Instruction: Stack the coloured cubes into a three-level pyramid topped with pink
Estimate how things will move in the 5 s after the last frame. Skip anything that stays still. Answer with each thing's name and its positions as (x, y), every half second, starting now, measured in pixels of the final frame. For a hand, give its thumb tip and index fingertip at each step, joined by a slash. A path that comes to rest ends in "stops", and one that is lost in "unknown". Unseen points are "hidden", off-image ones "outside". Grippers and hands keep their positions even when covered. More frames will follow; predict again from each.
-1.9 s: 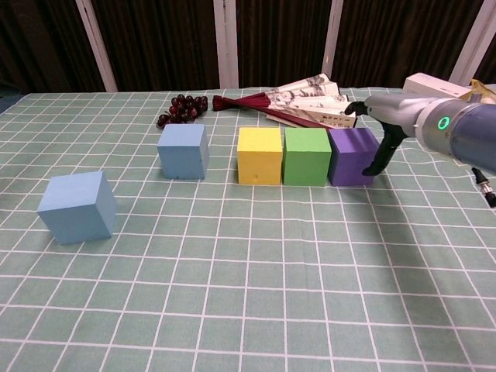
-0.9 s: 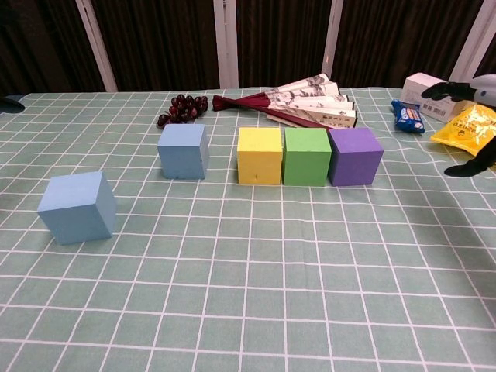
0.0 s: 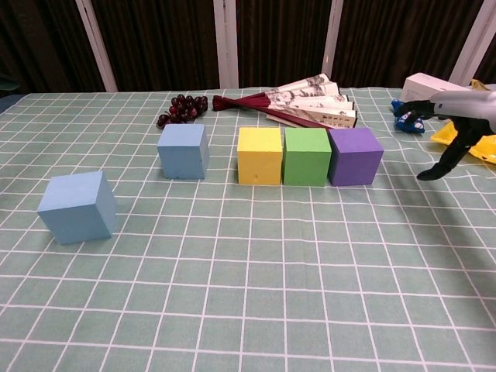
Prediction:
purple cube: (354, 157) (354, 157) (354, 156) (348, 157) (342, 158) stops
green cube: (306, 157) (306, 157) (306, 157) (305, 157) (300, 157) stops
left robot hand: (18, 86)/(2, 4) (8, 72)/(0, 0) (8, 75)/(0, 0) (10, 77)/(0, 0) (11, 79)/(0, 0) (12, 81)/(0, 0) (12, 83)/(0, 0) outside (31, 111)/(30, 16) (44, 115)/(49, 23) (85, 126)/(97, 45)
right robot hand: (418, 177)/(394, 114) (401, 194)/(380, 134) (390, 203)/(375, 138) (385, 206)/(369, 141) (379, 209)/(363, 143) (383, 207)/(364, 143) (398, 198)/(378, 135) outside outside outside outside

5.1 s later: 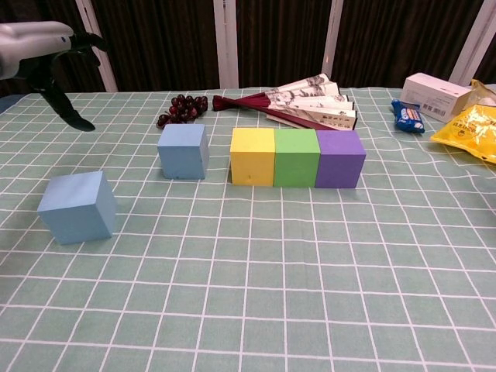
light blue cube: (184, 151) (184, 151) (184, 151) (184, 151) (184, 147) (188, 127) (209, 98) (276, 89) (304, 101) (316, 111) (324, 117)
left robot hand: (94, 129)/(108, 50) (129, 137)/(143, 67) (136, 146)/(151, 78) (165, 152)/(182, 90) (180, 153)/(199, 101) (183, 133)/(201, 73) (205, 103)/(222, 39) (274, 92)/(288, 25) (302, 104)/(317, 43) (314, 114)/(330, 55) (323, 120)/(338, 63)

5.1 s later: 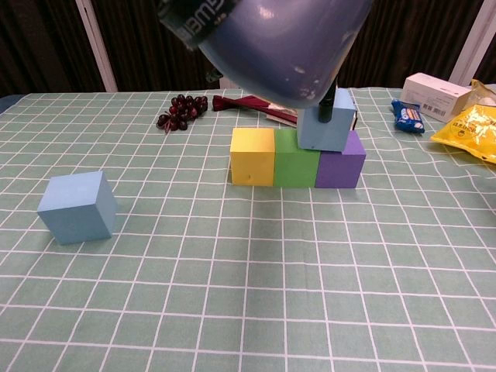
left robot hand: (325, 122)/(339, 64) (325, 125)/(339, 67) (325, 125)/(340, 68) (326, 126)/(341, 70) (326, 126)/(341, 70) (328, 126)/(343, 70) (327, 126)/(342, 70) (326, 131)/(341, 71) (322, 116)/(338, 56) (249, 107)/(267, 33) (164, 109)/(190, 28)

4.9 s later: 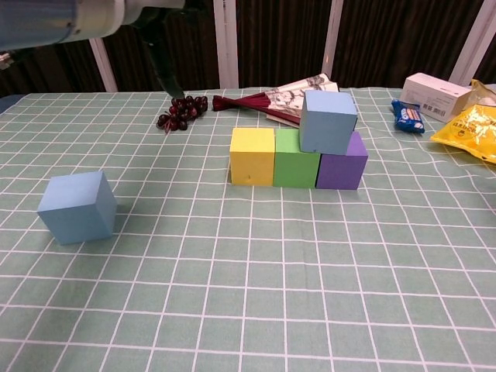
light blue cube: (79, 208) (79, 208) (79, 208) (79, 208) (80, 207) (109, 175) (166, 121) (219, 92) (254, 100) (271, 111) (274, 113)
left robot hand: (182, 98)/(206, 17) (116, 139)/(144, 60) (60, 178)/(91, 99) (50, 214)/(83, 135) (65, 222)/(92, 146) (99, 188)/(126, 114) (156, 132)/(183, 58) (211, 99)/(236, 32) (246, 106)/(270, 48) (263, 116)/(288, 62) (266, 119)/(293, 65)

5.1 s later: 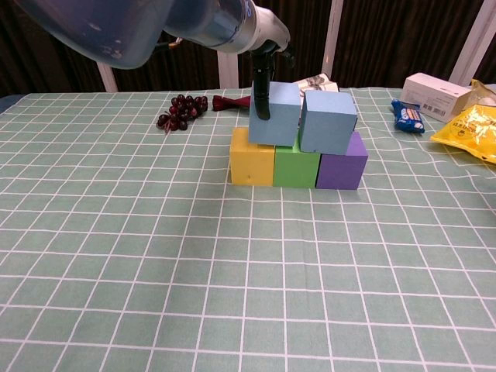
left robot hand: (266, 119)/(293, 66) (265, 120)/(293, 67) (267, 121)/(295, 69) (268, 122)/(296, 70) (269, 123)/(297, 72) (270, 122)/(299, 71) (271, 124)/(300, 73) (270, 127)/(299, 75) (267, 125)/(295, 77) (267, 128)/(297, 73) (259, 114)/(288, 56)

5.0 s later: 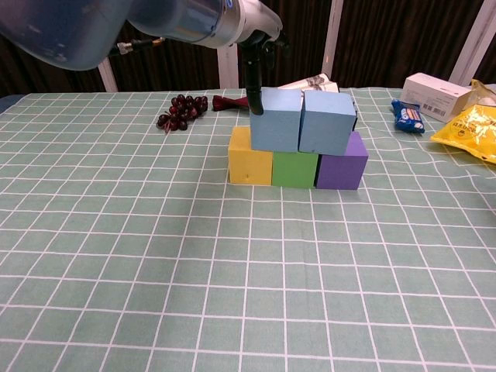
pink cube: hidden hidden hidden hidden hidden hidden hidden hidden hidden (481, 35) (368, 30)
left robot hand: (259, 114)/(288, 56) (213, 91)/(224, 21) (104, 117)/(125, 19) (28, 129)/(49, 25) (8, 123)/(23, 21) (10, 125)/(27, 23) (13, 128)/(32, 28) (13, 126)/(32, 26) (10, 122)/(29, 22) (11, 129)/(32, 34) (19, 146)/(47, 35)
right robot hand: outside outside outside outside outside outside outside outside outside (492, 33)/(469, 4) (364, 28)/(355, 2)

